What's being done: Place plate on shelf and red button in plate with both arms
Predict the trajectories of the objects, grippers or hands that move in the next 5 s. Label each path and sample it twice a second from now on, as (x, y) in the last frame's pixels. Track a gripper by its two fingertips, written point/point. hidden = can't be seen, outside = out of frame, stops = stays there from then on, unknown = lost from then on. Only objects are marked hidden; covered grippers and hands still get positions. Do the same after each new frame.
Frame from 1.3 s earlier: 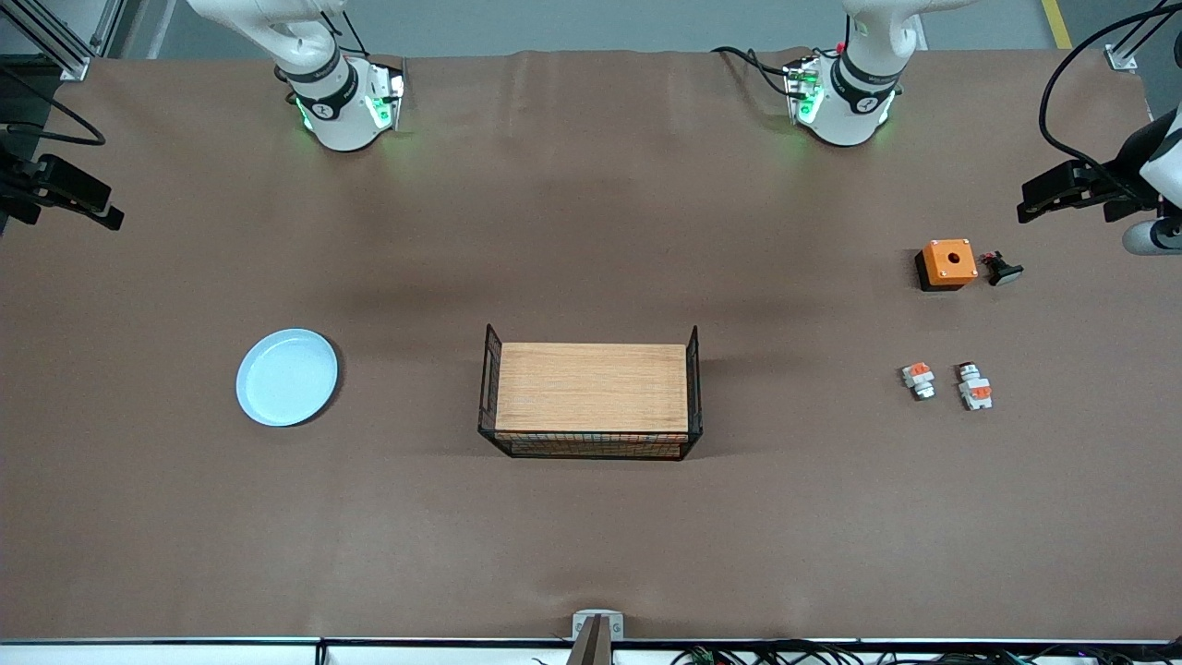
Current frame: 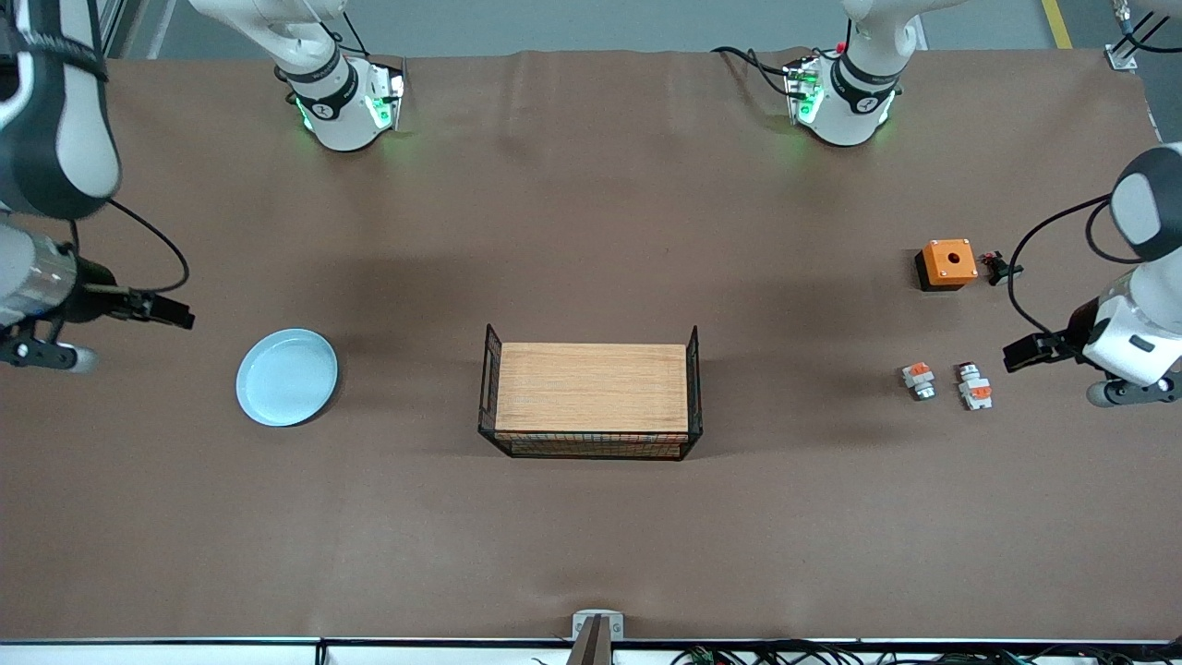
light blue plate: (288, 377) (288, 377) (288, 377) (288, 377) (288, 378) (288, 378) (297, 323) (352, 273) (461, 273) (545, 289) (577, 325)
red button with white and orange body: (973, 386) (973, 386) (972, 386) (972, 386) (992, 375) (1013, 363) (1021, 326) (952, 290) (913, 277) (872, 263) (848, 253)
robot's left gripper: (1010, 367)/(1073, 359) (985, 398)/(1035, 387) (965, 402)/(1005, 393) (964, 399)/(983, 394) (972, 400)/(992, 396) (1001, 379)/(1026, 376) (1009, 341)/(1037, 338) (938, 305)/(967, 299) (886, 291)/(915, 284) (861, 282)/(888, 273) (835, 272)/(861, 260)
robot's right gripper: (128, 314)/(187, 323) (171, 372)/(222, 377) (211, 379)/(250, 383) (228, 378)/(249, 379) (235, 382)/(238, 382) (230, 378)/(232, 378) (234, 310)/(236, 311) (294, 234)/(295, 236) (442, 209)/(443, 211) (533, 227)/(534, 229) (565, 268)/(565, 269)

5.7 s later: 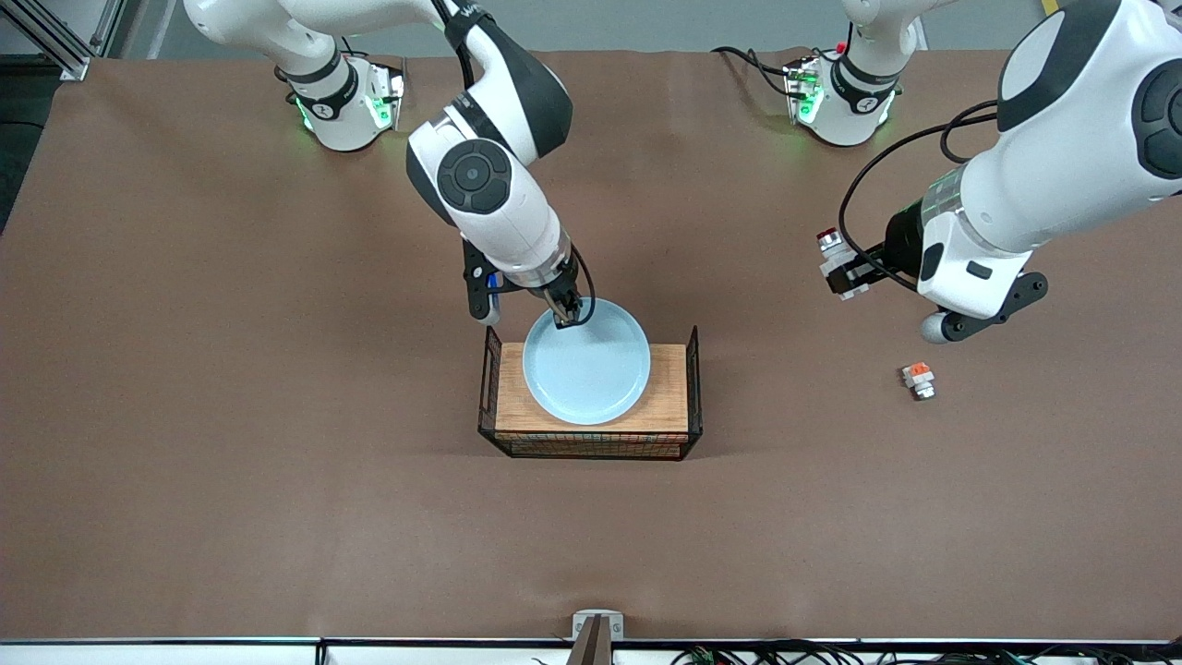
red button with white and orange body: (840, 264) (823, 268) (793, 281) (775, 283) (760, 284) (710, 303) (647, 330) (591, 353) stops
robot's left gripper: (833, 284)/(858, 272) (818, 287)/(842, 274) (789, 303)/(812, 289) (777, 302)/(799, 287) (763, 303)/(785, 289) (698, 314)/(719, 300) (612, 350)/(630, 335) (588, 369)/(604, 353) (587, 378)/(613, 352) (620, 387)/(660, 348) (775, 383)/(828, 349)
robot's right gripper: (575, 303)/(576, 305) (573, 311)/(574, 313) (565, 307)/(569, 331) (557, 289)/(565, 344) (532, 242)/(549, 300) (422, 217)/(460, 269) (308, 209)/(361, 247) (255, 215)/(317, 241) (193, 225)/(258, 238) (133, 218)/(203, 221) (107, 211)/(178, 211)

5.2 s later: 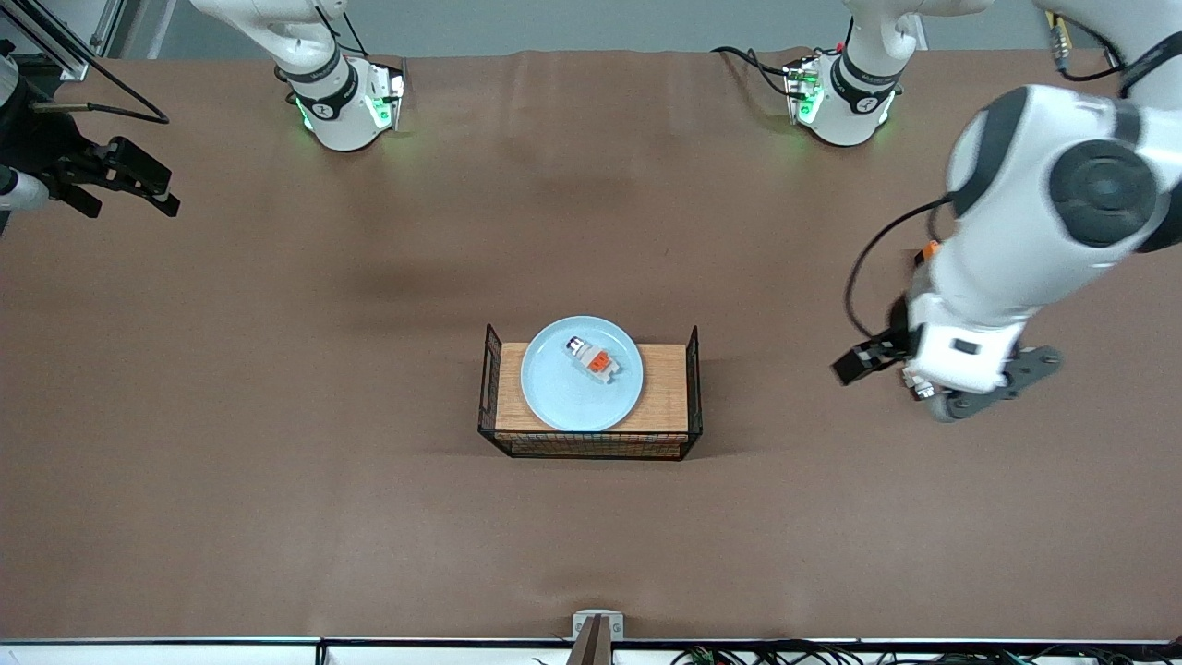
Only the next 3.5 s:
robot's left gripper: (843, 377)/(902, 347) (996, 343)/(1066, 323) (1072, 314)/(1149, 296) (1087, 294)/(1167, 276) (1080, 275)/(1161, 259) (1054, 245)/(1135, 234) (1045, 233)/(1127, 222) (1016, 220)/(1097, 211)
robot's right gripper: (101, 211)/(174, 210) (80, 203)/(157, 202) (68, 200)/(151, 198) (74, 201)/(157, 199) (71, 201)/(155, 199) (43, 197)/(128, 199) stops

